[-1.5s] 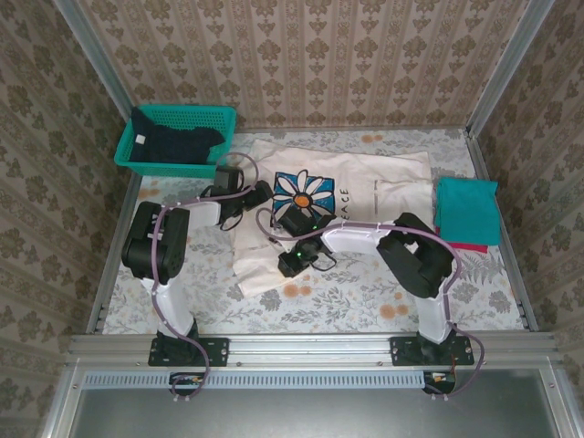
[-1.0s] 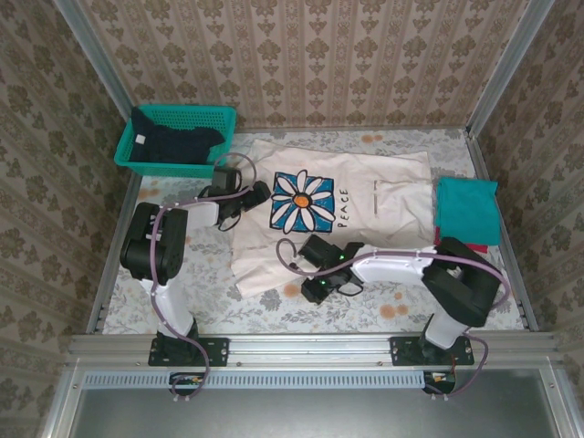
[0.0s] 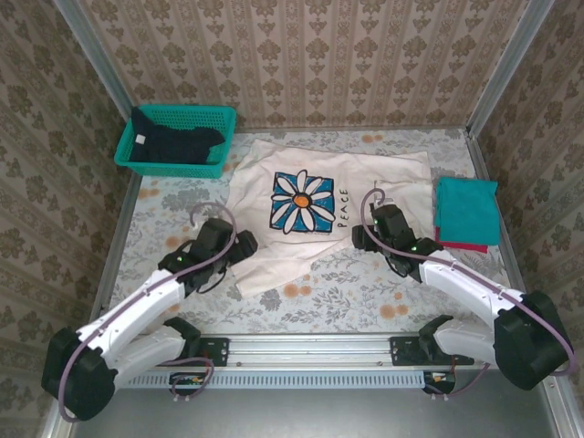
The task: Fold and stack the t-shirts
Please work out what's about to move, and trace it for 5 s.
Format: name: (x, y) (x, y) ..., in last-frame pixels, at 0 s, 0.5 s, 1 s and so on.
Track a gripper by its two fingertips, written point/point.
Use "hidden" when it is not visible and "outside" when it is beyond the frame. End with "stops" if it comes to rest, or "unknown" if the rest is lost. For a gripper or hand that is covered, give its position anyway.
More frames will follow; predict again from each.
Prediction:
white t-shirt with daisy print: (324, 207) (324, 207) (324, 207) (324, 207) (326, 209) (326, 209) (326, 209) (327, 213) (327, 216) (327, 205) (327, 194)
robot's left gripper: (225, 253)/(249, 241) (229, 286)/(243, 272) (237, 284)/(245, 275) (242, 276)/(242, 276) (240, 273)/(240, 273) (239, 273)/(239, 272) (238, 271)/(238, 271) (232, 270)/(232, 269) (225, 271)/(225, 271) (220, 245)/(220, 245) (222, 207)/(222, 206)
robot's right gripper: (359, 231)/(380, 229) (357, 232)/(378, 232) (355, 233)/(377, 232) (362, 232)/(384, 233) (418, 260)/(432, 271) (408, 272)/(417, 282) (408, 278)/(412, 283) (426, 274)/(426, 274) (440, 281)/(440, 281) (442, 260)/(442, 260) (441, 218)/(441, 218)

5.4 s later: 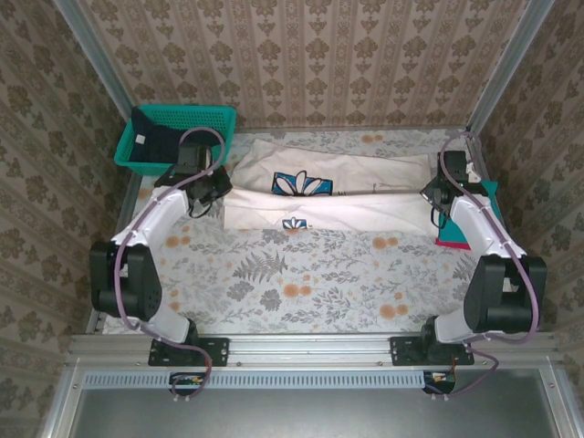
white t-shirt with daisy print: (328, 191) (328, 189) (328, 189) (328, 189) (328, 189) (328, 190) (328, 198) (328, 208) (328, 210) (325, 226) (324, 230)
robot's left gripper: (227, 186)/(227, 186) (231, 179)/(232, 179) (232, 174)/(232, 174) (232, 175)/(232, 175) (230, 172)/(252, 161) (244, 204)/(263, 193) (226, 248)/(246, 236) (223, 220)/(246, 210) (237, 211)/(257, 202) (235, 263)/(257, 253) (201, 218)/(228, 210)
robot's right gripper: (441, 198)/(441, 198) (437, 193)/(437, 193) (433, 192)/(433, 192) (427, 187)/(434, 192) (413, 176)/(431, 187) (395, 199)/(411, 208) (387, 232)/(404, 242) (377, 231)/(395, 240) (348, 227)/(367, 234) stops

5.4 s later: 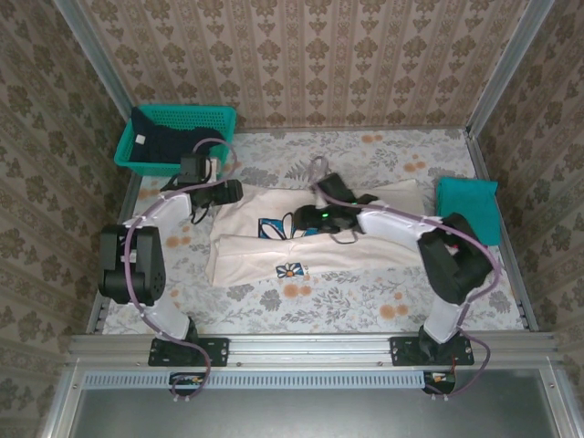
robot's left gripper: (213, 195)/(237, 191) (206, 201)/(229, 195) (218, 200)/(237, 196) (232, 198)/(247, 198) (231, 207)/(239, 207) (237, 208)/(237, 208) (237, 189)/(237, 189) (237, 193)/(237, 193) (238, 193)/(238, 193) (235, 193)/(236, 193) (225, 197)/(225, 197)
robot's right gripper: (296, 223)/(315, 225) (262, 262)/(275, 259) (276, 266)/(291, 262) (294, 249)/(309, 248) (295, 250)/(310, 249) (340, 215)/(356, 218) (403, 193)/(417, 200) (412, 177)/(422, 182) (413, 178)/(418, 180) (414, 181)/(414, 181) (427, 180)/(427, 180)

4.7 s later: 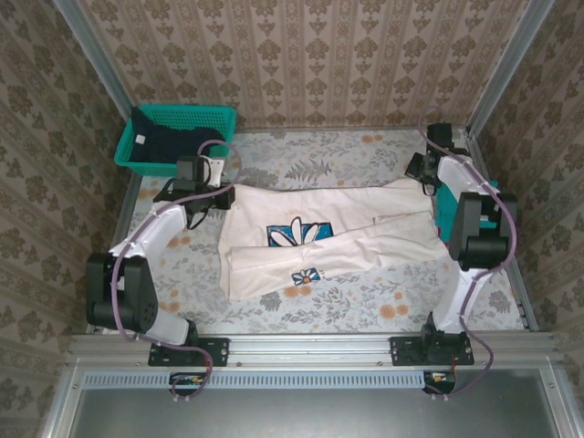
white t-shirt with daisy print: (326, 234) (326, 241) (326, 250) (328, 255) stops
robot's left gripper: (232, 193)/(232, 193) (223, 205)/(223, 205) (222, 231)/(223, 231) (229, 254)/(229, 253) (221, 248)/(221, 248) (224, 260)/(224, 260) (225, 273)/(225, 273) (208, 264)/(225, 248) (240, 261)/(261, 250) (239, 261)/(240, 260) (221, 273)/(231, 266)
robot's right gripper: (418, 175)/(418, 175) (438, 189)/(438, 189) (453, 216)/(453, 216) (451, 232)/(451, 232) (449, 231)/(449, 231) (450, 224)/(450, 224) (448, 230)/(448, 230) (426, 204)/(444, 218) (360, 230)/(380, 236) stops

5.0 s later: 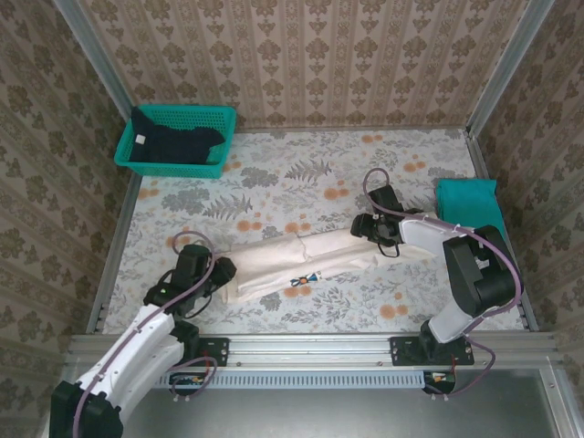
white t-shirt with daisy print: (327, 255) (327, 255) (325, 248) (321, 246) (320, 246) (321, 246) (325, 245) (321, 234) (307, 228) stops
robot's left gripper: (222, 273)/(231, 266) (246, 257)/(269, 252) (240, 255)/(259, 245) (241, 217)/(261, 209) (242, 205)/(263, 199) (238, 208)/(259, 202) (263, 190)/(282, 185) (287, 167)/(306, 163) (293, 158)/(312, 155) (270, 136)/(294, 134) (298, 232)/(320, 243)
robot's right gripper: (358, 229)/(376, 235) (350, 230)/(369, 234) (359, 232)/(378, 236) (341, 247)/(361, 249) (355, 236)/(376, 240) (402, 254)/(422, 268) (365, 252)/(387, 258) (334, 259)/(355, 262) (301, 264)/(322, 262) (321, 198)/(341, 202) (287, 188)/(305, 192)

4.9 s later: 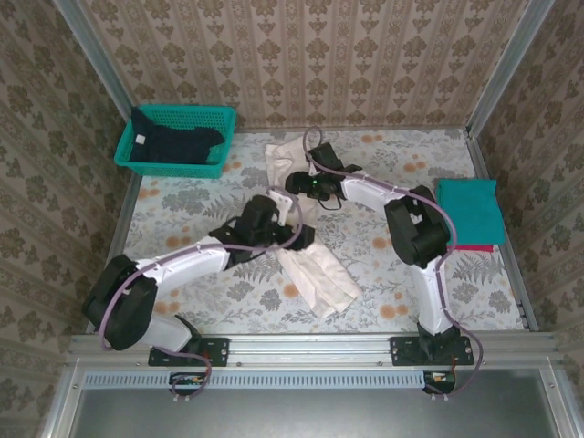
robot's left gripper: (289, 222)/(312, 230) (327, 255)/(342, 270) (318, 268)/(330, 285) (308, 249)/(321, 266) (284, 235)/(301, 255) (276, 240)/(295, 259) (274, 238)/(293, 257) stops
robot's right gripper: (290, 187)/(308, 191) (291, 184)/(309, 188) (305, 175)/(323, 180) (329, 165)/(347, 175) (333, 174)/(343, 184) (337, 177)/(337, 177) (308, 157)/(308, 157) (294, 179)/(302, 176) (315, 160)/(333, 160) (307, 152)/(324, 156) (292, 152)/(306, 157)

